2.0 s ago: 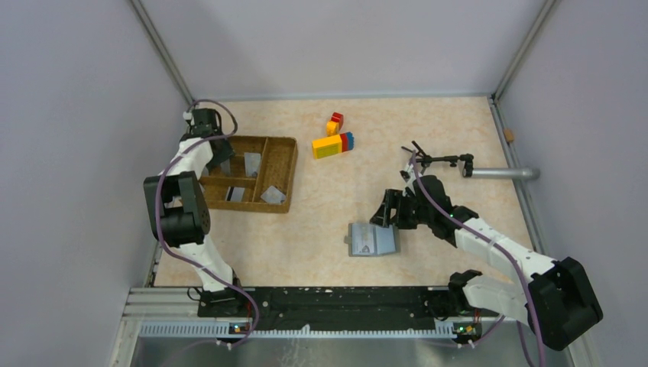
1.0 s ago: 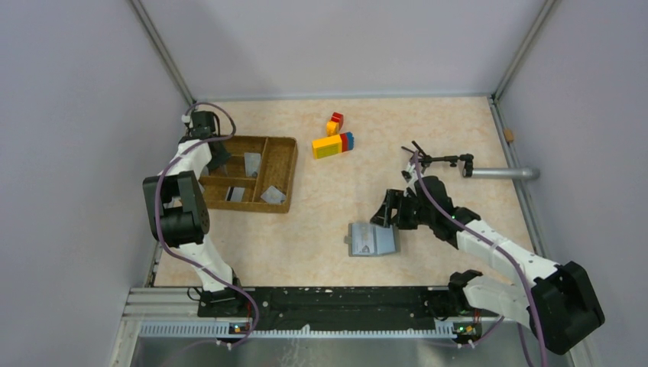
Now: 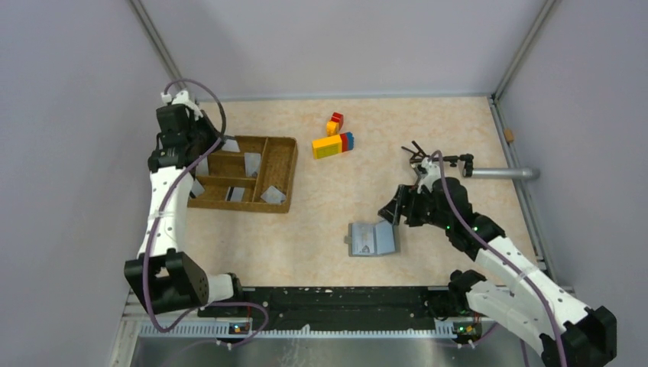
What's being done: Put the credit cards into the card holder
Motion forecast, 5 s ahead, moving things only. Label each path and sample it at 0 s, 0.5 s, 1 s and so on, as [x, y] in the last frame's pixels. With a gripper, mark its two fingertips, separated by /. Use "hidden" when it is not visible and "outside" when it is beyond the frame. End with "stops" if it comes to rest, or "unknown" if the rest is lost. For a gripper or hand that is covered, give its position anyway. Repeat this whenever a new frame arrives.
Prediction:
silver credit card with black stripe: [230, 145] [337, 215] [351, 244] [358, 230] [361, 219] [362, 219] [357, 229] [361, 236] [364, 239] stops
robot's left gripper: [225, 138]/[225, 138] [335, 207]/[335, 207] [354, 234]/[354, 234] [356, 230]/[359, 233] [367, 218]/[367, 218] [364, 218]/[364, 218] [358, 231]/[358, 231] [364, 237]/[364, 237] [368, 238]/[368, 238] stops
robot's right gripper: [380, 211]/[398, 210] [368, 218]/[378, 212] [356, 247]/[357, 244] [358, 236]/[358, 236] [362, 225]/[362, 225] [363, 224]/[363, 224] [380, 218]/[400, 221] [385, 236]/[403, 239] [393, 240]/[397, 241] stops

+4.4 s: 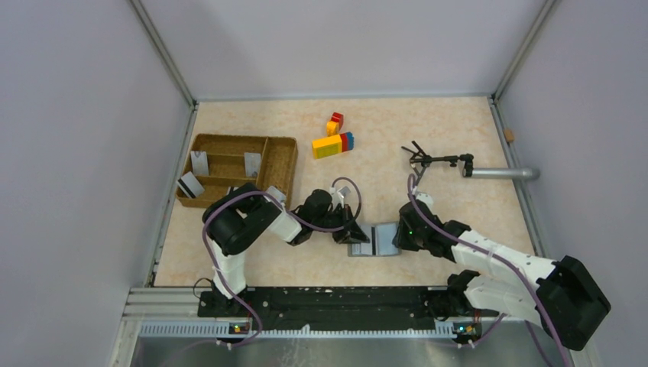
robot's left gripper: [370, 240]/[370, 240] [371, 240]/[371, 240] [371, 238]/[371, 238] [373, 237]/[373, 237] [372, 237]/[372, 237] [371, 238]/[371, 238] [374, 239]/[374, 239] [378, 239]/[378, 239] [381, 239]/[383, 238] [374, 236]/[381, 235] [367, 234]/[376, 233]

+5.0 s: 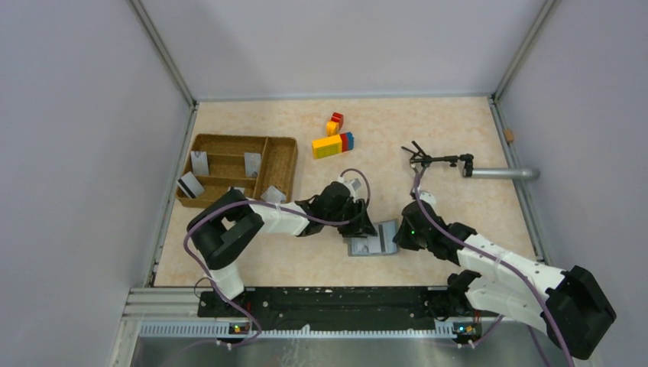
silver credit card with black stripe: [377, 238] [380, 239] [384, 239] [387, 241] stops
robot's left gripper: [367, 234]/[376, 233] [368, 237]/[377, 235] [376, 237]/[385, 236] [380, 237]/[388, 236] [382, 239]/[391, 237] [384, 241]/[395, 240] [365, 228]/[382, 228] [347, 232]/[363, 233] stops

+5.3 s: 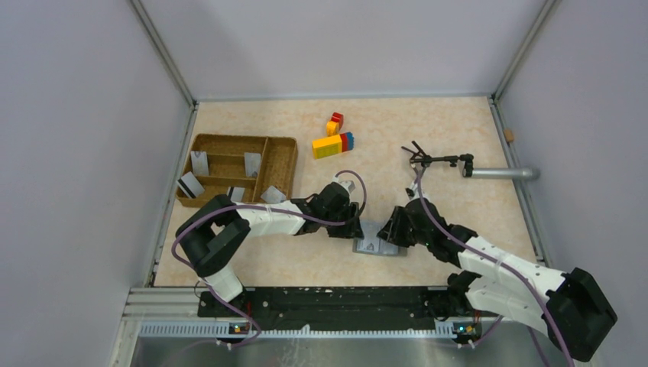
robot's left gripper: [352, 236]/[363, 236] [334, 235]/[353, 235] [287, 197]/[313, 193] [239, 169]/[265, 160] [231, 161]/[255, 150] [232, 162]/[255, 151] [234, 161]/[256, 151] [236, 167]/[256, 156] [224, 161]/[248, 151] [198, 163]/[217, 157] [197, 168]/[212, 164]
robot's right gripper: [378, 234]/[383, 235] [370, 230]/[378, 232] [365, 220]/[378, 222] [367, 217]/[385, 217] [368, 223]/[385, 223] [368, 224]/[385, 224] [368, 227]/[385, 227] [370, 228]/[385, 229] [371, 228]/[387, 228] [375, 227]/[390, 229] [376, 227]/[392, 229]

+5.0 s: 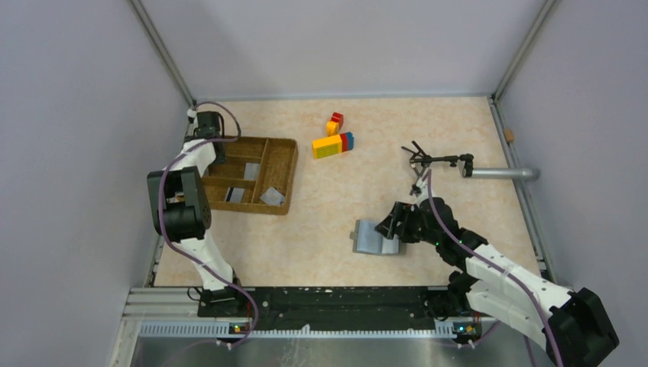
silver credit card with black stripe: hidden hidden hidden hidden hidden hidden hidden [316, 149] [346, 192] [361, 216] [380, 218]
robot's left gripper: [197, 168]/[212, 164] [194, 167]/[208, 163] [193, 166]/[203, 163] [191, 166]/[199, 164] [185, 165]/[189, 163] [187, 164]/[187, 164] [177, 142]/[177, 142] [280, 132]/[280, 132] [352, 196]/[352, 196] [362, 211]/[362, 211] [353, 203]/[364, 209]
robot's right gripper: [376, 227]/[392, 229] [376, 227]/[391, 229] [376, 228]/[391, 230] [376, 228]/[391, 230] [376, 229]/[391, 231] [375, 229]/[391, 231] [379, 228]/[395, 230] [380, 211]/[398, 209] [367, 219]/[377, 213] [364, 221]/[365, 220] [380, 221]/[380, 221]

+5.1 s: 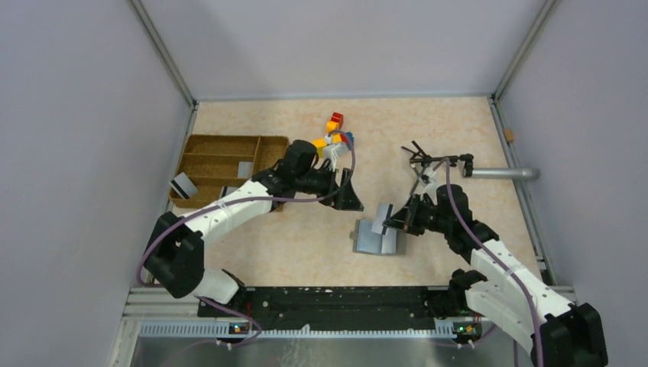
silver credit card with black stripe: [383, 218] [389, 233] [394, 237] [396, 239] [395, 240] [394, 241] [393, 240] [389, 239] [388, 237] stops
robot's left gripper: [350, 203]/[363, 208] [343, 229]/[359, 229] [346, 232]/[359, 232] [347, 237]/[355, 237] [348, 238]/[354, 238] [350, 239]/[354, 239] stops
robot's right gripper: [384, 222]/[384, 222] [391, 236]/[391, 236] [391, 239]/[391, 239] [388, 242]/[388, 242] [387, 243]/[387, 243] [387, 244]/[387, 244] [385, 243]/[385, 243] [381, 242]/[381, 242] [376, 241]/[376, 241] [379, 233]/[383, 235] [386, 233]/[390, 234]

